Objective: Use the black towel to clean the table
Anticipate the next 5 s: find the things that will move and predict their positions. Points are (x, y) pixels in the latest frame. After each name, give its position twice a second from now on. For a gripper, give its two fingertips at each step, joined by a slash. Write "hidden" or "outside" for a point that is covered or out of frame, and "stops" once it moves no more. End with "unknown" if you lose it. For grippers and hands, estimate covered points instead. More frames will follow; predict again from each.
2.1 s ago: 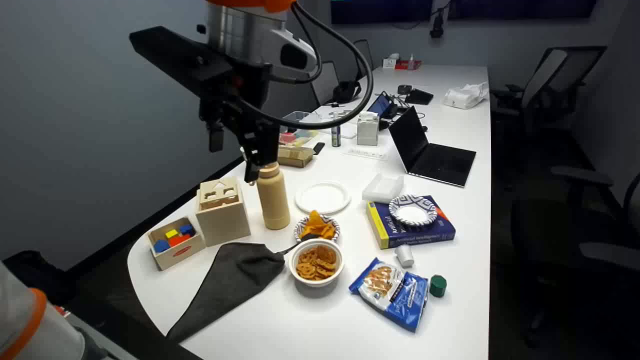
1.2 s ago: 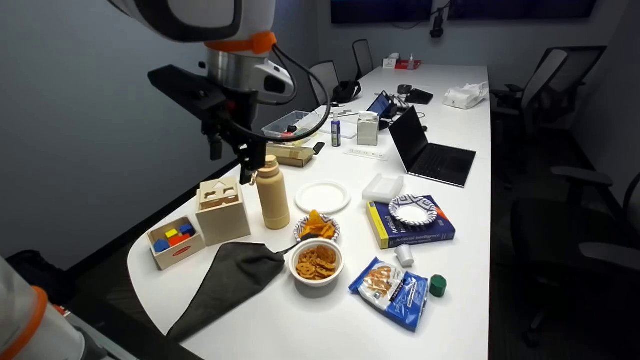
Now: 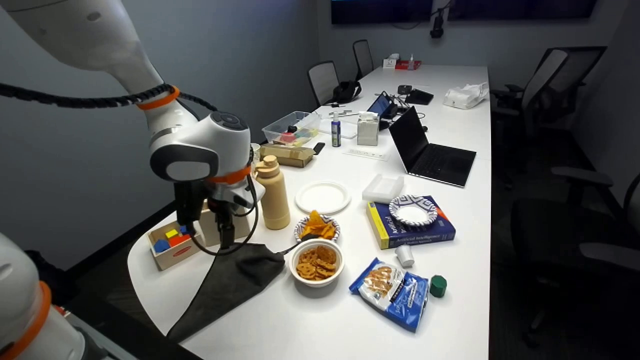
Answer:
black towel: (230, 283) (230, 283) (230, 283) (229, 282) (225, 279) (218, 283) (211, 292) (212, 290) (217, 279) (218, 274) (204, 288)
gripper: (225, 248)/(219, 223) (240, 265)/(236, 241) (251, 274)/(248, 251) (254, 274)/(254, 260) (246, 259)/(246, 258) (232, 254)/(231, 253) (222, 274)/(222, 273) (245, 271)/(245, 270) (261, 258)/(261, 257) (246, 249)/(246, 248) (223, 269)/(223, 268)

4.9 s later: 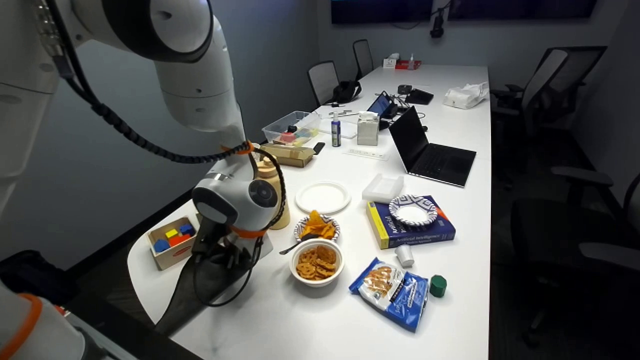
black towel: (203, 287) (208, 293) (221, 284) (235, 274) (211, 271) (186, 282) (173, 305) (176, 315) (192, 316) (220, 309) (227, 298)
gripper: (227, 262)/(227, 260) (234, 277)/(235, 276) (257, 278)/(258, 277) (262, 259)/(262, 258) (236, 254)/(237, 253) (210, 266)/(211, 265) (193, 291)/(194, 290) (199, 306)/(200, 305) (220, 306)/(222, 305) (251, 299)/(252, 298) (256, 281)/(257, 280)

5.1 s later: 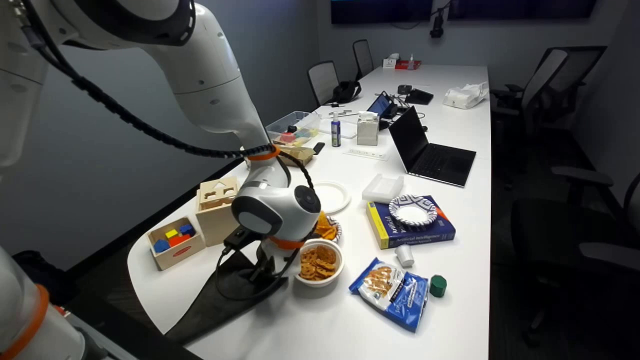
black towel: (228, 296) (216, 316) (223, 328) (243, 318) (220, 295) (203, 285) (200, 287) (217, 276) (208, 281) (208, 290) (221, 301)
gripper: (253, 280)/(254, 279) (232, 300)/(233, 299) (242, 327)/(243, 326) (269, 305)/(270, 304) (248, 275)/(249, 274) (225, 271)/(226, 270) (221, 275)/(222, 274) (243, 263)/(243, 262) (232, 256)/(233, 255) (218, 279)/(219, 278) (235, 290)/(236, 289)

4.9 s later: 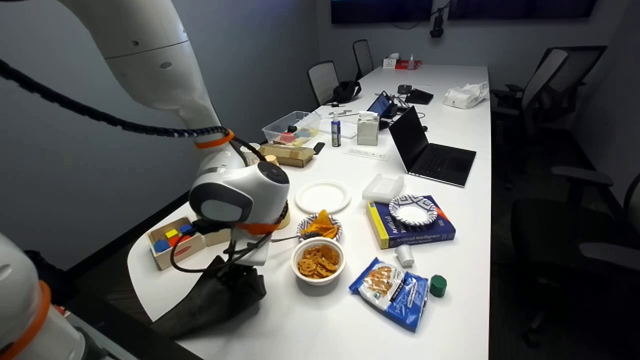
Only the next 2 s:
black towel: (214, 299) (240, 306) (274, 306) (295, 300) (304, 299)
gripper: (230, 287)/(231, 287) (258, 291)/(259, 290) (287, 288)/(289, 288) (308, 280)/(309, 279) (311, 275)/(320, 270)

